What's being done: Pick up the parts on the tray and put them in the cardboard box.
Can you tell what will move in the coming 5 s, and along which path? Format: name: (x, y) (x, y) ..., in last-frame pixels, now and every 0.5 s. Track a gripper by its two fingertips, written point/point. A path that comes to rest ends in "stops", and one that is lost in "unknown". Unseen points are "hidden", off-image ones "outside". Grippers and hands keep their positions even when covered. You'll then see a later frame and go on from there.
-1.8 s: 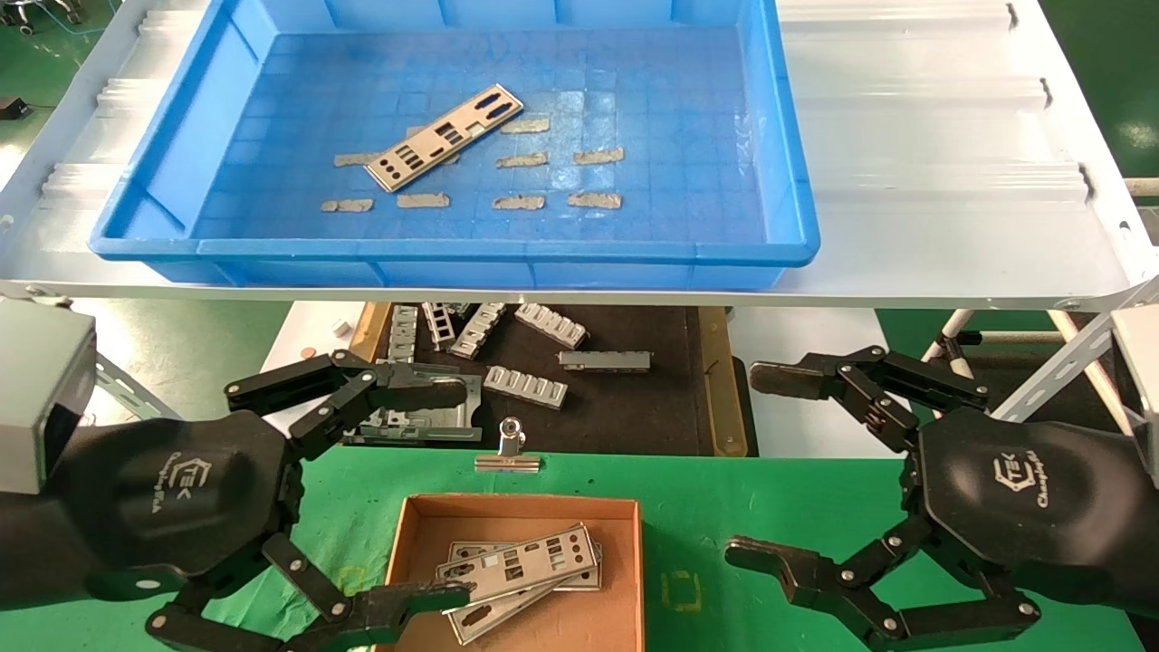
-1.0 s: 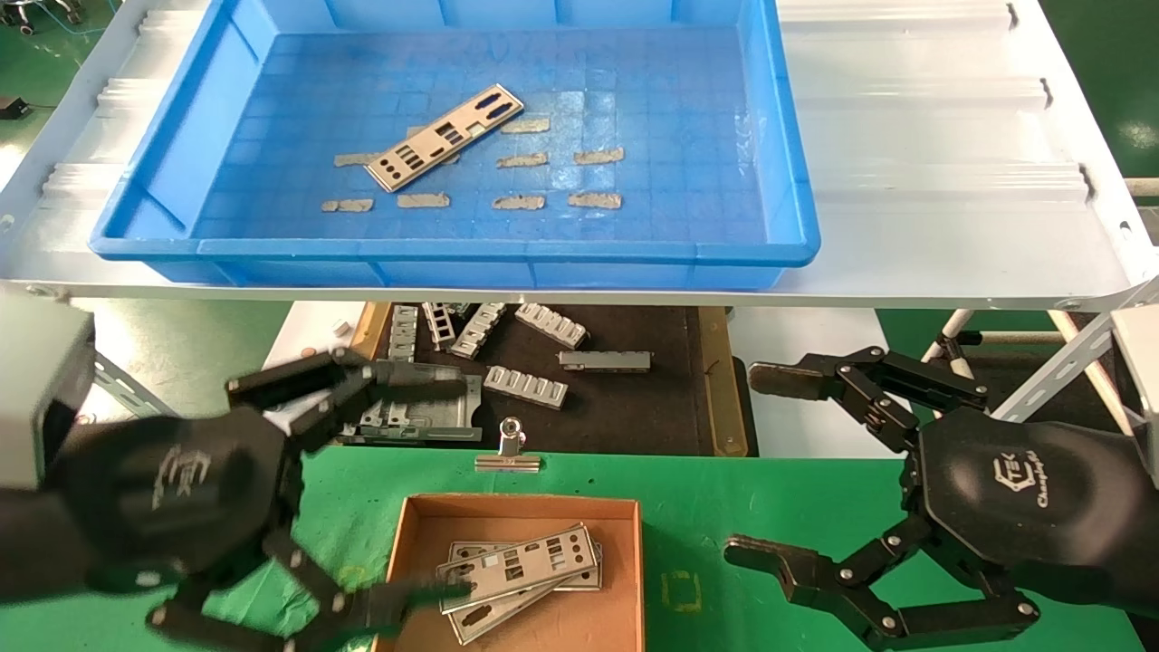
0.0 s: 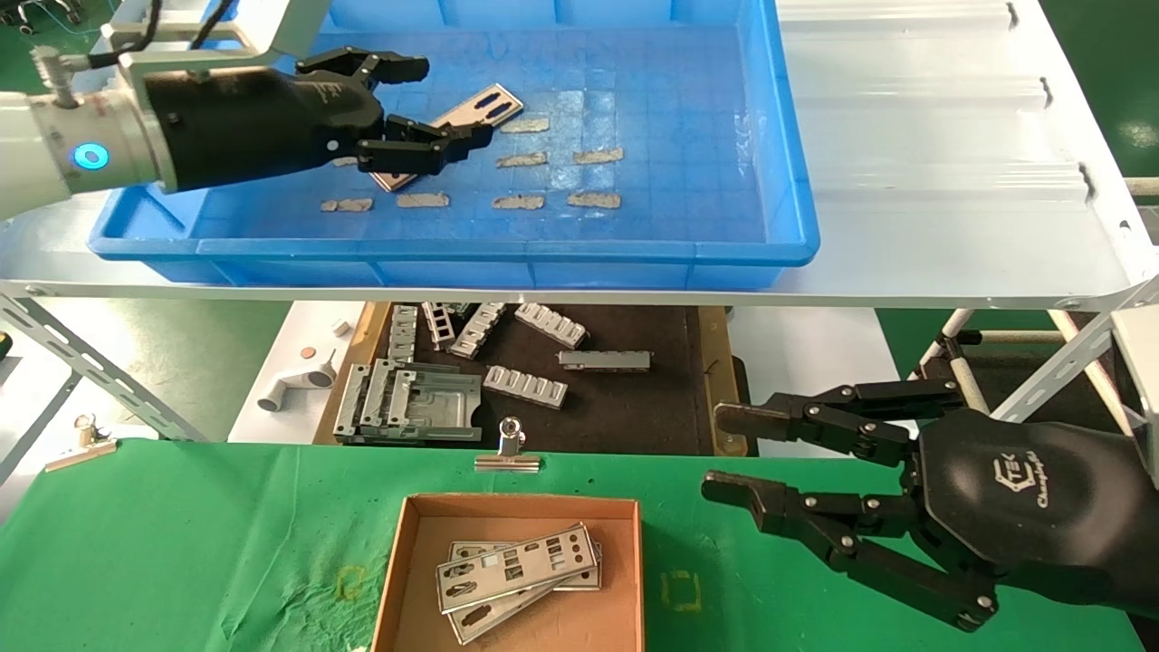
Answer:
metal I/O shield plate: (444, 138) (444, 138) (444, 138) (440, 131) (436, 125) (436, 114) (434, 95) (439, 182) (450, 442) (485, 581) (513, 564)
robot's left gripper: (476, 130)/(427, 73) (482, 145)/(435, 89) (494, 163)/(454, 114) (473, 138)/(445, 109) (461, 124)/(443, 107) (461, 101)/(443, 83) (458, 76)/(441, 53) (439, 144)/(428, 106) (476, 435)/(477, 394) (508, 594)/(511, 557) (534, 571)/(533, 540)
robot's right gripper: (747, 521)/(756, 436) (743, 489)/(746, 462) (743, 479)/(744, 470) stops

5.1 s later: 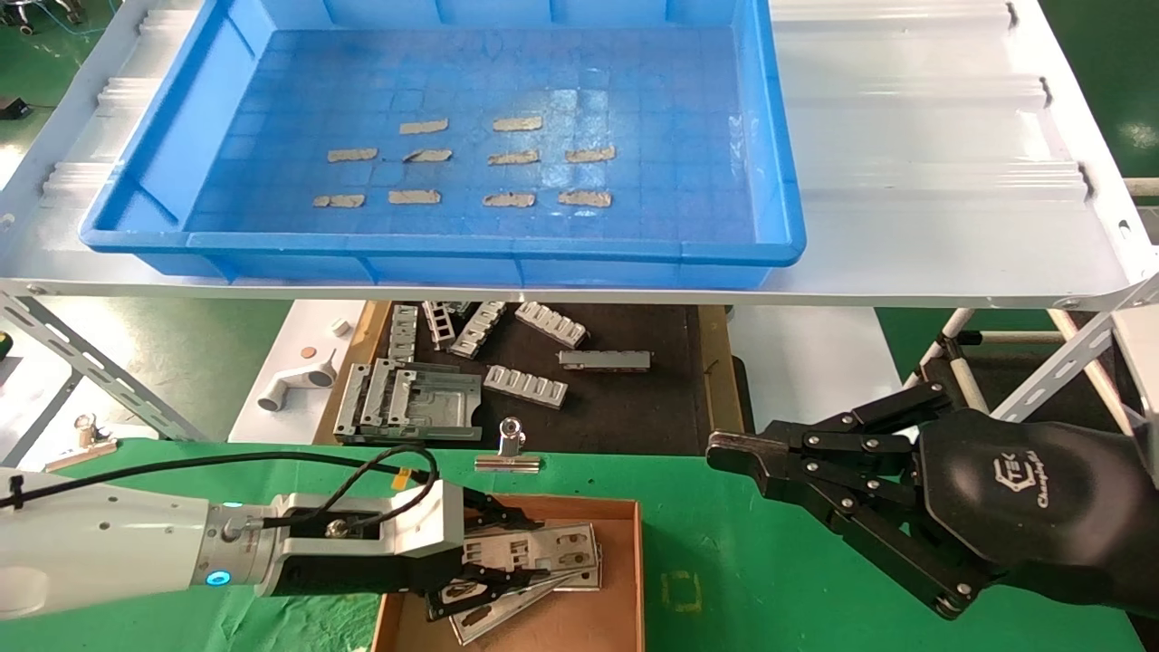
robot's left gripper: (534, 569)/(533, 538) (527, 565)/(525, 523) (526, 558)/(519, 486) (525, 538)/(513, 442) (512, 525)/(499, 414) (483, 539)/(477, 402) (455, 576)/(459, 411) (458, 572)/(460, 409) stops
robot's right gripper: (743, 479)/(744, 470) (743, 479)/(744, 470) (743, 480)/(744, 470) (743, 499)/(749, 453) (752, 540)/(764, 424) (769, 577)/(783, 404) (775, 586)/(788, 399) stops

